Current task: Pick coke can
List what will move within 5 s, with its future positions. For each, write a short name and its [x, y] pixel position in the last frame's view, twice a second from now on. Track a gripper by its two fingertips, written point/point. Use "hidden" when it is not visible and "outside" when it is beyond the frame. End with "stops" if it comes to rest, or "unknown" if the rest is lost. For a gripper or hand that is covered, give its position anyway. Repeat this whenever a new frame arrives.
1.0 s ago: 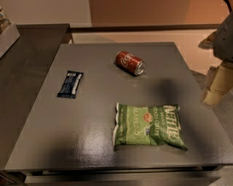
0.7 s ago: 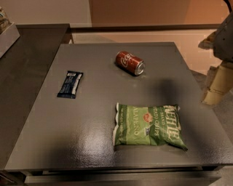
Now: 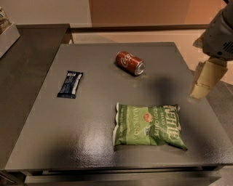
red coke can: [130, 64] [130, 64] [130, 64] [130, 64] [130, 64] [130, 64] [130, 64] [130, 64] [130, 64] [131, 61] [130, 54]
robot gripper: [193, 100]/[195, 44] [170, 88]/[180, 42] [150, 76]/[166, 39] [139, 71]/[159, 39] [130, 69]/[155, 41] [121, 69]/[150, 44] [116, 70]/[145, 46] [117, 71]/[140, 49] [122, 69]/[135, 56] [123, 65]/[135, 52] [122, 59]/[134, 46]

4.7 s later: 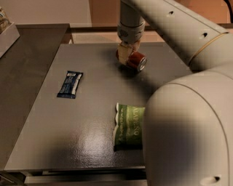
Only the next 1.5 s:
red coke can: [131, 60] [129, 51] [127, 42] [126, 37]
robot gripper: [123, 64]/[135, 51] [122, 56]/[133, 44] [120, 49]/[131, 37] [119, 44]/[130, 32]

